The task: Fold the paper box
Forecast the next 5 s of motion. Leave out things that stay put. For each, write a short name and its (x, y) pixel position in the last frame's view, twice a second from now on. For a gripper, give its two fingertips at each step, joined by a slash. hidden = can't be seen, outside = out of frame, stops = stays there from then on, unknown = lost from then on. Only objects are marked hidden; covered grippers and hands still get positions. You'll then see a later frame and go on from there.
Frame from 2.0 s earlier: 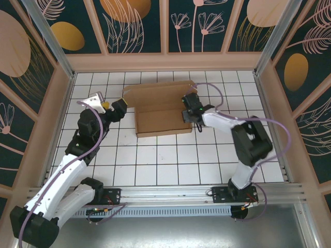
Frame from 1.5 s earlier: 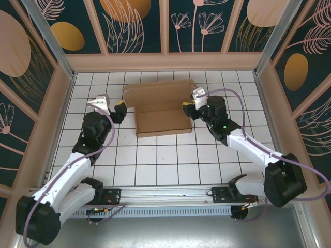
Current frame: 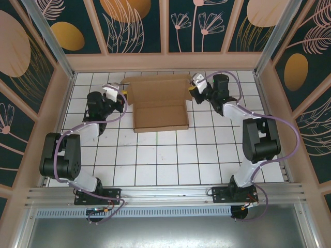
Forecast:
brown cardboard box: (159, 103) (155, 103) (157, 106) (158, 112) (157, 117) (157, 120) (157, 121) stops
robot's left gripper: (126, 92)/(126, 92) (127, 92)/(127, 92) (129, 98)/(129, 98) (132, 105)/(132, 105) (129, 114)/(130, 114) (128, 120)/(128, 120) (123, 124)/(128, 123) (119, 124)/(125, 122) (120, 129)/(126, 127) (103, 116)/(111, 112) (109, 90)/(115, 88)
robot's right gripper: (189, 89)/(190, 88) (182, 89)/(183, 89) (182, 91)/(183, 91) (185, 99)/(186, 99) (185, 107)/(186, 107) (185, 115)/(186, 115) (184, 121)/(192, 122) (186, 121)/(195, 121) (185, 125)/(193, 125) (195, 123)/(202, 123) (206, 109)/(213, 110)

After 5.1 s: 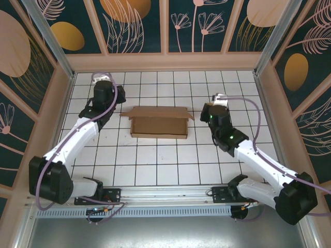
robot's left gripper: (115, 90)/(120, 88) (127, 103)/(130, 102) (129, 123)/(132, 122) (124, 115)/(133, 112) (129, 118)/(135, 117) (131, 114)/(136, 113) (132, 115)/(137, 114) (133, 115)/(136, 114) (131, 116)/(139, 115) (130, 113)/(136, 111) (133, 114)/(135, 114)
robot's right gripper: (208, 104)/(210, 105) (187, 102)/(188, 102) (185, 118)/(187, 118) (187, 116)/(194, 116) (183, 120)/(189, 120) (184, 117)/(193, 117) (163, 130)/(170, 119) (161, 132)/(163, 125) (162, 131)/(165, 120) (185, 104)/(193, 102) (182, 112)/(190, 114)

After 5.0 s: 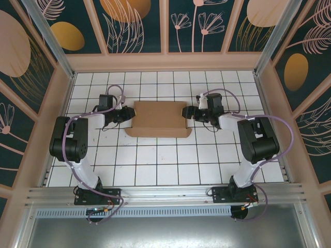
brown cardboard box: (159, 119) (159, 119) (158, 119) (160, 120) (162, 120) (162, 119) (161, 119) (159, 118) (157, 118) (158, 120) (161, 129)
robot's left gripper: (133, 114)/(135, 114) (133, 114)/(133, 114) (133, 114)/(133, 114) (119, 113)/(126, 109) (145, 118)/(153, 126) (149, 120)/(153, 130) (150, 120)/(152, 132) (150, 122)/(150, 134) (149, 114)/(149, 121) (150, 116)/(150, 125) (150, 136)/(150, 145)
robot's right gripper: (182, 112)/(190, 114) (181, 113)/(190, 117) (177, 114)/(183, 119) (176, 116)/(179, 121) (181, 119)/(182, 124) (181, 117)/(182, 123) (181, 119)/(181, 125) (180, 120)/(181, 126) (178, 118)/(178, 126) (191, 114)/(197, 124) (203, 116)/(215, 122)

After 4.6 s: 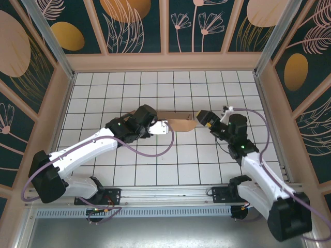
brown cardboard box: (159, 121) (161, 131) (163, 140) stops
robot's left gripper: (151, 117)/(151, 126) (150, 138)/(149, 147) (157, 137)/(156, 149) (158, 132)/(158, 150) (160, 124)/(160, 144) (155, 114)/(158, 135) (146, 96)/(160, 115) (125, 102)/(142, 115) (124, 103)/(139, 112) (123, 103)/(139, 112) (125, 106)/(140, 115)
robot's right gripper: (197, 114)/(206, 121) (201, 117)/(211, 123) (197, 117)/(206, 120) (190, 121)/(201, 123) (191, 119)/(201, 120) (191, 117)/(202, 118) (193, 115)/(205, 114) (194, 130)/(200, 122) (197, 143)/(200, 135) (186, 141)/(190, 126) (169, 137)/(173, 124)

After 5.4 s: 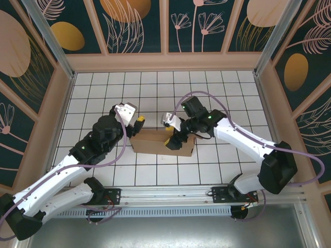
brown cardboard box: (163, 142) (163, 144) (165, 127) (169, 118) (168, 114) stops
robot's left gripper: (126, 107)/(141, 115) (126, 107)/(142, 116) (126, 105)/(142, 114) (127, 108)/(143, 116) (128, 107)/(144, 116) (129, 108)/(145, 117) (129, 108)/(145, 117) (130, 106)/(148, 116) (126, 96)/(147, 104) (111, 89)/(129, 97) (124, 97)/(132, 109)
robot's right gripper: (165, 145)/(167, 130) (166, 147)/(167, 137) (170, 128)/(171, 122) (177, 118)/(177, 112) (173, 114)/(173, 109) (173, 117)/(173, 105) (172, 114)/(173, 97) (172, 102)/(176, 83) (190, 80)/(205, 75) (201, 87)/(211, 82) (200, 103)/(207, 94)

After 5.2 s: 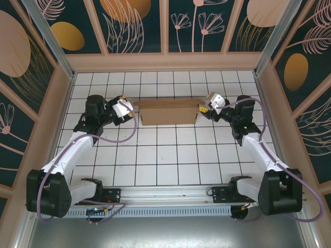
brown cardboard box: (169, 112) (169, 112) (169, 112) (169, 111) (169, 111) (168, 109) (168, 106) stops
robot's left gripper: (126, 100)/(132, 111) (131, 101)/(134, 109) (135, 102)/(137, 107) (136, 103)/(137, 105) (137, 103)/(137, 105) (137, 103)/(137, 104) (140, 99)/(140, 99) (139, 92)/(139, 93) (139, 97)/(139, 97) stops
robot's right gripper: (200, 106)/(207, 97) (203, 107)/(209, 99) (205, 105)/(211, 99) (204, 109)/(208, 103) (202, 103)/(203, 101) (201, 101)/(201, 101) (201, 102)/(201, 102) (198, 99)/(198, 99) (195, 95)/(195, 95) stops

